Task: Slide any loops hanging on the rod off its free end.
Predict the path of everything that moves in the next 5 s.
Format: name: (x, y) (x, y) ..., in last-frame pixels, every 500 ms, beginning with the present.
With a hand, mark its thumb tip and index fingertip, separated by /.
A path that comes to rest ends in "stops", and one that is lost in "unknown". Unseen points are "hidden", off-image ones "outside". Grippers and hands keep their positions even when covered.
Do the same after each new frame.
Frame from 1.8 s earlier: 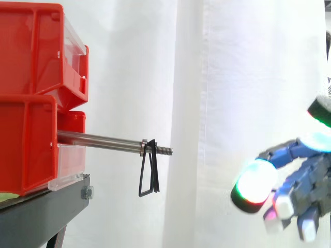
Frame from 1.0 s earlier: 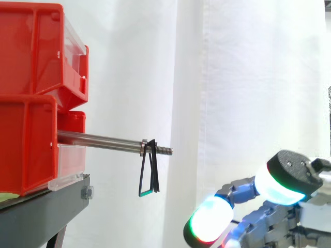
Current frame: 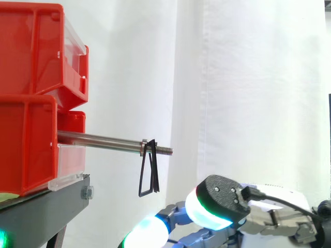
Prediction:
black rectangular loop: (147, 169) (147, 169) (147, 169) (153, 169) stops
black twisted loop: (154, 166) (154, 166) (154, 166) (159, 166) (161, 165) (156, 157) (159, 160) (160, 163) stops
five-fingered robot hand with glowing fingertips: (193, 208)/(140, 247) (180, 193)/(132, 234) (179, 187)/(130, 226) (176, 175)/(130, 209) (166, 179)/(125, 206) (153, 192)/(114, 215) (164, 182)/(107, 223) (170, 180)/(105, 236) (168, 179)/(110, 238) (169, 167)/(114, 220) (172, 158)/(117, 206)

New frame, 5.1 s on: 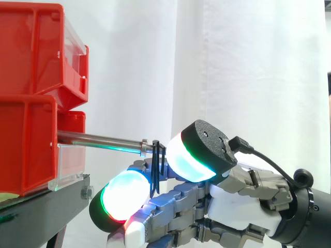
black rectangular loop: (155, 168) (154, 168) (155, 168) (155, 166) (156, 164) (156, 162) (163, 168) (163, 171) (209, 169) (228, 159) (220, 154)
black twisted loop: (160, 165) (159, 165) (159, 165) (159, 163) (158, 161) (159, 160) (167, 168) (169, 170) (214, 169) (238, 160) (239, 158)
five-fingered robot hand with glowing fingertips: (173, 156)/(118, 203) (170, 162)/(121, 199) (170, 168)/(124, 198) (172, 160)/(125, 187) (167, 159)/(126, 181) (164, 167)/(128, 181) (173, 182)/(139, 191) (176, 190)/(142, 201) (214, 175)/(181, 186) (237, 163)/(206, 179) (238, 146)/(217, 177)

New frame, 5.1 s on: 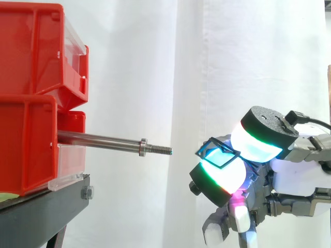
black rectangular loop: (218, 153) (223, 148) (217, 159) (218, 162) (225, 173) (225, 179) (229, 188) (233, 198) (236, 200) (233, 199) (229, 188)
black twisted loop: (239, 158) (238, 154) (243, 167) (243, 173) (250, 188) (251, 186) (255, 195) (259, 205) (263, 206) (263, 202) (255, 194)
five-fingered robot hand with glowing fingertips: (238, 142)/(220, 176) (238, 148)/(218, 175) (234, 144)/(219, 180) (234, 151)/(218, 180) (243, 163)/(222, 183) (234, 157)/(228, 192) (236, 163)/(232, 202) (238, 169)/(236, 212) (241, 178)/(238, 210) (238, 179)/(237, 211) (241, 174)/(233, 202)

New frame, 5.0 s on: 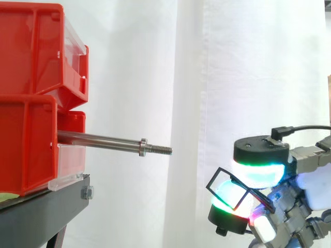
black rectangular loop: (228, 189) (242, 178) (253, 170) (267, 169) (277, 177) (281, 180) (286, 180) (288, 176) (273, 156) (273, 157) (282, 152)
black twisted loop: (253, 195) (270, 184) (279, 174) (286, 169) (294, 174) (299, 175) (300, 175) (297, 172) (284, 156) (287, 154) (297, 152)
five-fingered robot hand with glowing fingertips: (239, 174)/(232, 203) (259, 167)/(246, 191) (253, 146)/(253, 180) (263, 145)/(258, 176) (267, 151)/(270, 183) (267, 153)/(277, 186) (273, 152)/(271, 182) (275, 148)/(267, 176) (263, 131)/(268, 164) (268, 132)/(269, 162) (266, 126)/(279, 165)

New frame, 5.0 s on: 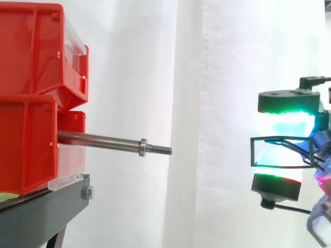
black rectangular loop: (282, 152) (290, 156) (295, 159) (297, 130) hidden hidden hidden hidden hidden hidden hidden
black twisted loop: (297, 152) (305, 155) (319, 157) (326, 126) (325, 130) stops
five-fingered robot hand with glowing fingertips: (266, 126)/(279, 165) (276, 133)/(284, 168) (290, 156)/(304, 178) (302, 125)/(307, 147) (296, 124)/(305, 147) (295, 122)/(305, 147) (298, 119)/(306, 146) (302, 116)/(307, 146) (298, 110)/(307, 146) (292, 105)/(306, 147) (294, 114)/(305, 147)

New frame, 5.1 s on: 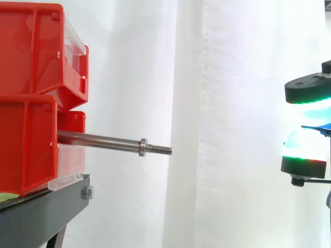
black twisted loop: (327, 132) (323, 136) (318, 140) (314, 145) (295, 133) (291, 127) stops
five-fingered robot hand with glowing fingertips: (295, 115)/(305, 147) (291, 116)/(299, 147) (287, 117)/(292, 148) (283, 118)/(286, 148) (273, 105)/(264, 134) (268, 99)/(260, 128) stops

